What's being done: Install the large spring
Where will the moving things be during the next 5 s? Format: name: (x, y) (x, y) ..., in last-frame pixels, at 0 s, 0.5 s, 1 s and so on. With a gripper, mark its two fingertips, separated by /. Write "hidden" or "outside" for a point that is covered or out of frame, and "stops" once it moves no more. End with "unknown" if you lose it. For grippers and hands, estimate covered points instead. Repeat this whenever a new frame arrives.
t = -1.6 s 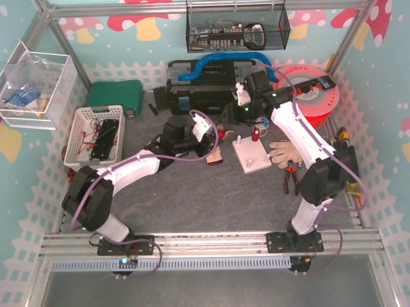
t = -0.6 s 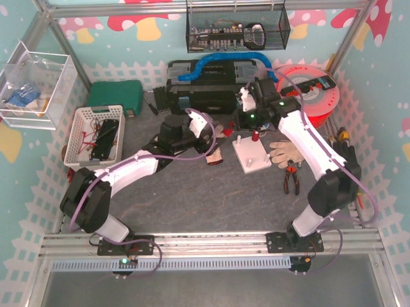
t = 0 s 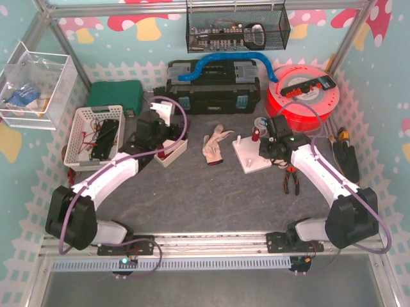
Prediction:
left gripper: (177, 123)/(184, 136) (169, 123)/(180, 134) (162, 124)/(176, 133) (157, 131)/(171, 136) (154, 141)/(166, 143) (155, 150)/(165, 150) (157, 153)/(167, 151) (159, 150)/(169, 149) (160, 144)/(170, 147) (158, 147)/(167, 152) (159, 153)/(166, 158)
right gripper: (261, 152)/(268, 155) (262, 153)/(269, 155) (263, 153)/(270, 156) (263, 155)/(270, 157) (263, 151)/(272, 154) (262, 144)/(274, 148) (265, 145)/(276, 149) (265, 148)/(276, 151) (265, 148)/(276, 152) (265, 147)/(277, 151) (268, 148)/(280, 152)

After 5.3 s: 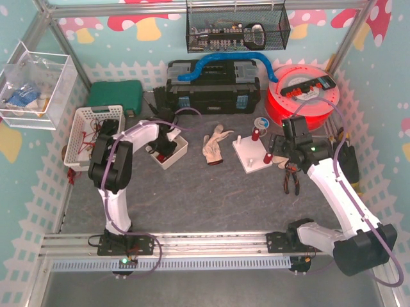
large red spring: (162, 156) (168, 142) (182, 119) (196, 119) (202, 118) (202, 118) (208, 122) (239, 135) (250, 148) (250, 154) (251, 159)
left gripper: (160, 153)/(167, 157) (165, 139)/(172, 143) (181, 115)/(182, 121) (196, 113)/(192, 118) (201, 113)/(197, 118) (201, 113)/(197, 118) (189, 108)/(180, 121) (167, 108)/(158, 118) (162, 109)/(155, 119) stops
right gripper: (270, 150)/(281, 153) (268, 150)/(279, 153) (252, 135)/(262, 142) (217, 129)/(228, 137) (204, 128)/(215, 122) (201, 123)/(208, 117) (206, 126)/(212, 121) (237, 138)/(243, 134) (248, 149)/(255, 148) (247, 154)/(255, 153) (248, 159)/(255, 158)

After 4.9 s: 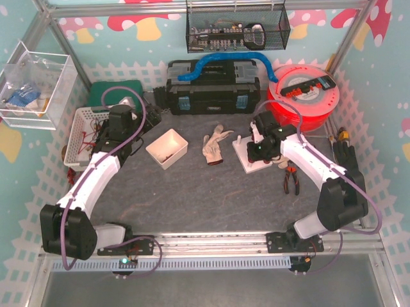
large red spring: (168, 158) (168, 158) (168, 158) (168, 158) (168, 158) (173, 155) (176, 153) (176, 153) (175, 153) (173, 153) (170, 136)
left gripper: (161, 110)/(154, 120) (160, 112)/(157, 123) (162, 117)/(165, 128) (157, 135)/(163, 140) (155, 140)/(161, 144) (154, 141)/(161, 143) (154, 135)/(162, 136) (162, 142)/(172, 142) (168, 152)/(177, 153) (168, 153)/(176, 154) (166, 135)/(174, 136)
right gripper: (248, 159)/(255, 158) (247, 161)/(256, 160) (246, 154)/(257, 154) (248, 145)/(259, 145) (250, 143)/(261, 144) (250, 143)/(261, 144) (250, 144)/(261, 144) (250, 145)/(261, 146) (251, 148)/(262, 149) (252, 148)/(263, 150) (249, 139)/(259, 142)

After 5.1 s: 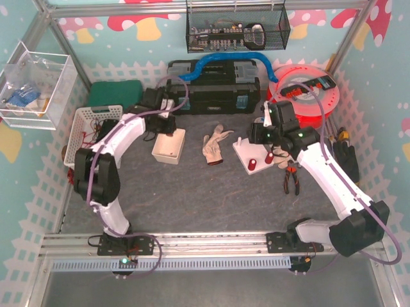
large red spring: (170, 132) (196, 121) (212, 128) (218, 134) hidden hidden (227, 127) hidden (240, 137) (239, 140) (239, 141)
left gripper: (166, 132)/(174, 132) (195, 118)/(193, 125) (211, 125)/(209, 132) (218, 130)/(215, 137) (218, 131)/(216, 138) (219, 129)/(216, 136) (204, 122)/(207, 135) (190, 120)/(194, 132) (188, 119)/(192, 131) (187, 119)/(191, 131) (176, 120)/(182, 130)
right gripper: (249, 138)/(259, 140) (229, 116)/(239, 123) (218, 120)/(228, 128) (215, 127)/(224, 134) (215, 130)/(222, 135) (217, 128)/(222, 134) (231, 125)/(236, 129) (237, 130)/(244, 131) (236, 136)/(244, 137) (235, 138)/(244, 139) (243, 138)/(253, 138)

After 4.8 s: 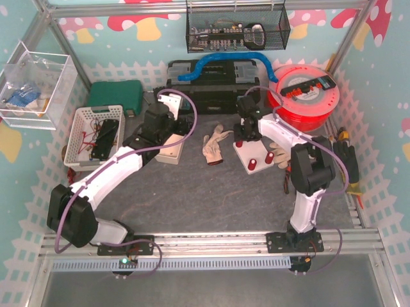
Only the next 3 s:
left gripper: (186, 119)/(190, 131) (157, 123)/(169, 128) (133, 128)/(148, 128) (133, 135)/(150, 134) (135, 139)/(151, 139) (132, 138)/(149, 137) (130, 137)/(146, 136)
right gripper: (235, 139)/(244, 140) (256, 136)/(269, 136) (279, 136)/(294, 137) (278, 136)/(294, 136) (275, 136)/(290, 134) (275, 137)/(290, 136) (275, 139)/(291, 138)

